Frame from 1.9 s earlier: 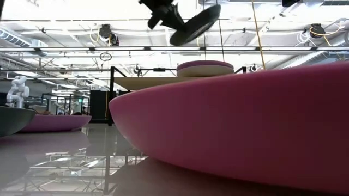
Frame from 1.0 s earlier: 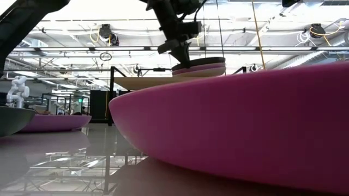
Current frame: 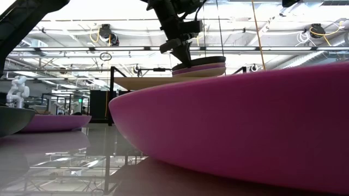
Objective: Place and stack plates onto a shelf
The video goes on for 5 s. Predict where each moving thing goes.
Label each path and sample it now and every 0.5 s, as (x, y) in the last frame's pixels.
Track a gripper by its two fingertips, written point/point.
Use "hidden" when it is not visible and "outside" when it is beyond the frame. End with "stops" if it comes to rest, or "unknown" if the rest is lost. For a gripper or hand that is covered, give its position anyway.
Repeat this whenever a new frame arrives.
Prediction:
robot's left gripper: (190, 67)/(190, 68) (191, 67)/(191, 67) (193, 66)/(193, 66) (195, 65)/(195, 65) (195, 65)/(194, 65) (193, 65)/(190, 67) (189, 29)/(187, 34) outside outside outside outside

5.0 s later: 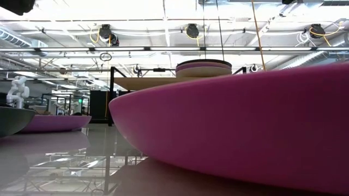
pink plate: hidden hidden hidden hidden hidden hidden hidden hidden hidden (188, 1) (156, 28)
robot's right gripper: outside outside outside (327, 44)/(313, 53) outside outside outside outside outside (208, 1)/(208, 1) (176, 33)/(176, 33)

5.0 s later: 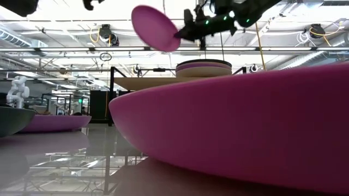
pink plate: (156, 28) (153, 48) (152, 57) (152, 57) (148, 70) (149, 72) stops
purple plate: (48, 123) (48, 123) (48, 123) (48, 123) (48, 123) (48, 123) (48, 123) (48, 123) (46, 121) (42, 119) (47, 112)
robot's left gripper: outside outside outside outside outside (127, 3)/(131, 0) (143, 15)/(146, 13) (134, 61)/(136, 59) (108, 86)/(108, 86) (79, 105)/(80, 106) (53, 130)/(53, 133)
robot's right gripper: (176, 33)/(176, 33) (171, 54)/(171, 54) (171, 56)/(171, 57) (171, 58)/(171, 58) (172, 61)/(174, 62) (173, 44)/(174, 45) (215, 1)/(213, 5) (249, 24)/(247, 26) (254, 31)/(251, 34) (255, 35)/(252, 38) (255, 38)/(252, 41)

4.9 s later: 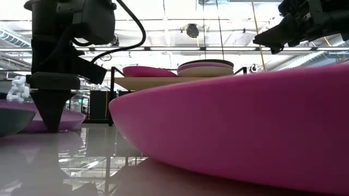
purple plate: (39, 117) (76, 94) (112, 71) (148, 48) (151, 58) (153, 67) (153, 67) (150, 71) stops
robot's left gripper: (53, 129)/(54, 132) (63, 105)/(63, 105) (134, 6)/(134, 6) (145, 46)/(145, 46) (149, 54)/(149, 54) (147, 54)/(146, 55) (156, 55)/(156, 57) (152, 74)/(152, 75) (151, 61)/(152, 62) (149, 11)/(151, 9) outside
robot's right gripper: (255, 38)/(252, 41) (254, 37)/(252, 40) (254, 34)/(251, 37) (254, 33)/(251, 37) (254, 33)/(251, 37) (254, 33)/(251, 37) (254, 33)/(251, 37) (254, 33)/(251, 37) (254, 33)/(251, 37) (256, 40)/(253, 43) (261, 33)/(256, 37)

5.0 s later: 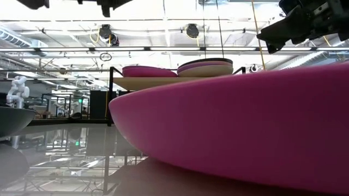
pink plate: (267, 126) (267, 126) (267, 126) (267, 126) (265, 125) (263, 125) (262, 109) (281, 96) (302, 109) (256, 97) (193, 43)
robot's left gripper: outside (138, 11)/(140, 6) (138, 13)/(140, 7) (143, 20)/(145, 15) (143, 19)/(145, 15) (143, 19)/(145, 14) (143, 19)/(145, 14) (143, 19)/(145, 14) (143, 5)/outside (142, 16)/(144, 10) (141, 13)/(143, 7)
robot's right gripper: (261, 33)/(256, 37) (263, 36)/(255, 40) (268, 60)/(256, 65) (267, 74)/(253, 79) (248, 115)/(238, 117) (251, 116)/(242, 118) (256, 111)/(246, 115) (256, 117)/(249, 118) (241, 116)/(240, 116) (207, 55)/(207, 55) (191, 25)/(191, 25)

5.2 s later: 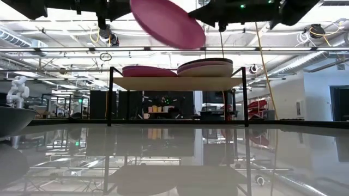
pink plate: (167, 21) (156, 28) (153, 63) (151, 66) (149, 69) stops
grey-green plate: (7, 120) (7, 120) (7, 120) (7, 120) (7, 120) (7, 120) (7, 120) (7, 120) (9, 120) (11, 120) (13, 117)
robot's left gripper: (138, 7)/(140, 1) (135, 1)/outside (128, 8)/(130, 4) (128, 11)/(131, 6) (129, 18)/(131, 14) (141, 37)/(141, 35) (92, 77)/(82, 72) (45, 105)/(27, 101) (37, 123)/(16, 122) (44, 122)/(25, 121) (37, 138)/(26, 138)
robot's right gripper: (190, 14)/(190, 14) (178, 23)/(178, 23) (172, 55)/(172, 55) (169, 57)/(170, 58) (176, 19)/(175, 24) outside (256, 10)/(250, 17) (257, 14)/(252, 21) (257, 15)/(252, 23) stops

